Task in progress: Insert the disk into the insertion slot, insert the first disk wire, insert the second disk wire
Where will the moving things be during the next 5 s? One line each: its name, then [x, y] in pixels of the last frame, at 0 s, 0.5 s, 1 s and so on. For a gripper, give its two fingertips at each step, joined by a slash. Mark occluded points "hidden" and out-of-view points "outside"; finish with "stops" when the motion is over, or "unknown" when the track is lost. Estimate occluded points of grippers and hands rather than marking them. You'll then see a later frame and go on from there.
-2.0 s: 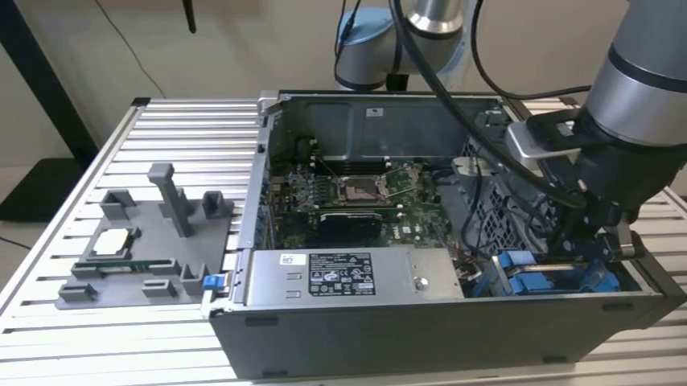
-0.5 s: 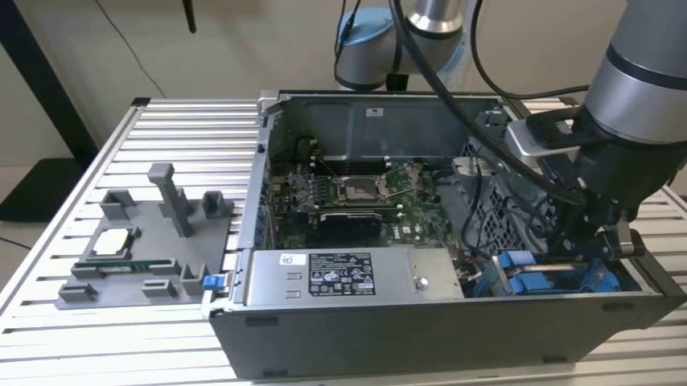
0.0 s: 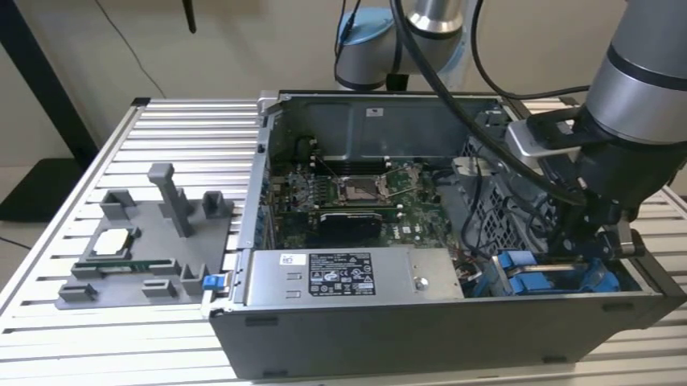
gripper: [561, 246]/[561, 246] [561, 246]/[561, 246] [560, 248]/[560, 248] [558, 249]/[558, 249] [546, 213]/[580, 279] [547, 210]/[583, 276] [550, 205]/[587, 271] [554, 200]/[591, 266] [556, 195]/[596, 261] [559, 189]/[599, 256] [560, 186]/[601, 253]

